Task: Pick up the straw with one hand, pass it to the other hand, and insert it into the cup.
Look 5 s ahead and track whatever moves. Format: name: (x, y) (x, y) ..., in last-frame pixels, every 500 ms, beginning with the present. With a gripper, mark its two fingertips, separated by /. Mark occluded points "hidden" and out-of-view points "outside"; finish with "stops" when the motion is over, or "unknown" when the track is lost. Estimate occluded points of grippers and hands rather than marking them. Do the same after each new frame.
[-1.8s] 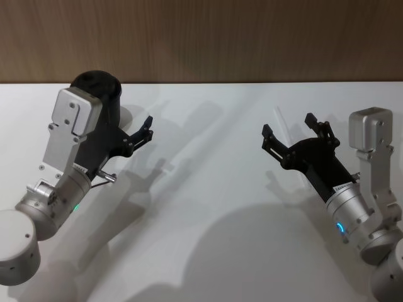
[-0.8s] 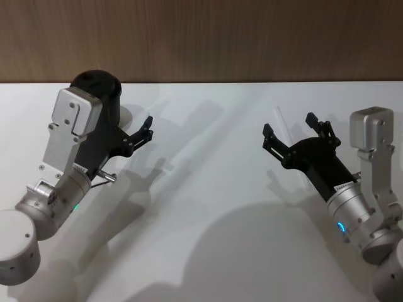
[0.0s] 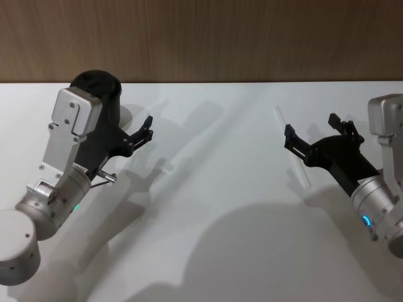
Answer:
white straw: (293, 147) (293, 147) (293, 147) (293, 147) (293, 147) (293, 147) (293, 147) (290, 147) (286, 145) (282, 122) (271, 74)
robot's right gripper: (289, 128)/(332, 117) (290, 147)/(331, 139) (290, 159)/(329, 152) (288, 162)/(327, 155) (288, 163)/(326, 157) (288, 165)/(325, 158) (292, 166)/(315, 162) (299, 171)/(304, 170) (298, 173)/(300, 173) (298, 150)/(300, 150) (290, 106)/(292, 106)

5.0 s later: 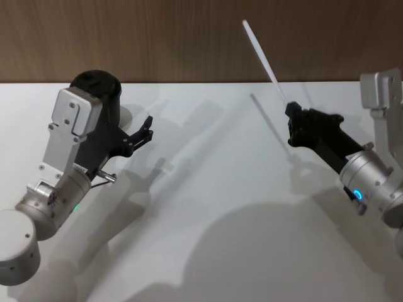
white straw: (271, 74) (248, 45) (223, 20) (196, 13) (186, 11) (183, 11) stops
robot's left gripper: (107, 97)/(149, 118) (107, 97)/(149, 118) (107, 97)/(149, 118) (107, 97)/(149, 118) (106, 90)/(148, 111) (103, 64)/(147, 82) (98, 28)/(140, 40) outside outside outside outside
robot's right gripper: (290, 106)/(292, 106) (272, 69)/(273, 68) (241, 42)/(242, 41) (209, 29)/(209, 28) (197, 24)/(198, 24) (194, 22)/(195, 22) stops

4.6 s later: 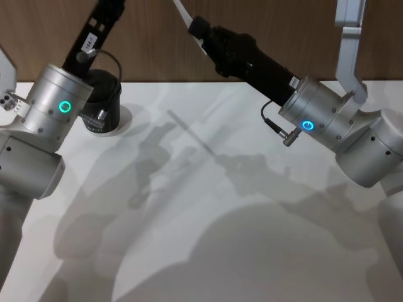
white straw: (181, 10) (181, 10) (181, 10) (181, 10) (181, 10) (175, 10) (168, 11) (155, 8) (129, 5) (99, 4) (59, 6)
robot's right gripper: (193, 22)/(194, 21) (193, 22)/(194, 21) (193, 22)/(194, 21) (193, 22)/(194, 21) (193, 22)/(194, 21) (190, 22)/(194, 19) (182, 23)/(197, 15) (178, 27)/(202, 13) stops

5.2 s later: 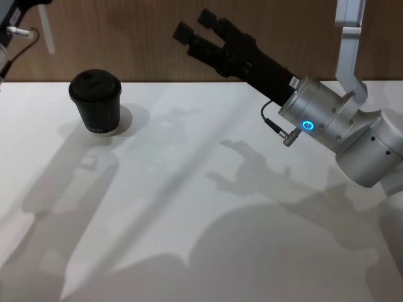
white straw: (42, 8) (23, 9) (23, 12) (31, 15) (39, 15) (44, 15) (50, 14) (55, 15) (63, 19) (84, 29) (89, 30)

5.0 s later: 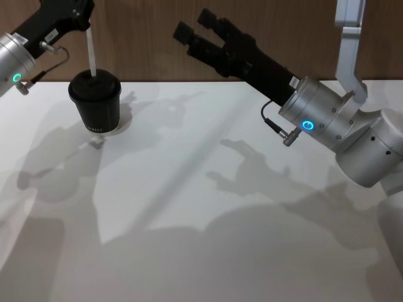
white straw: (89, 30) (85, 26) (85, 28) (85, 31) (84, 34) (84, 38) (83, 39) (85, 44) (86, 55) (84, 59) (84, 59)

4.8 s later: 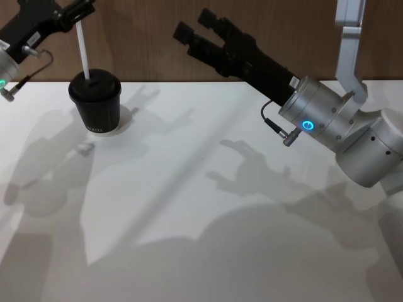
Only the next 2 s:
robot's left gripper: outside outside/(102, 5) (72, 21)/(104, 36) (71, 39)/(100, 54) (70, 45)/(99, 59)

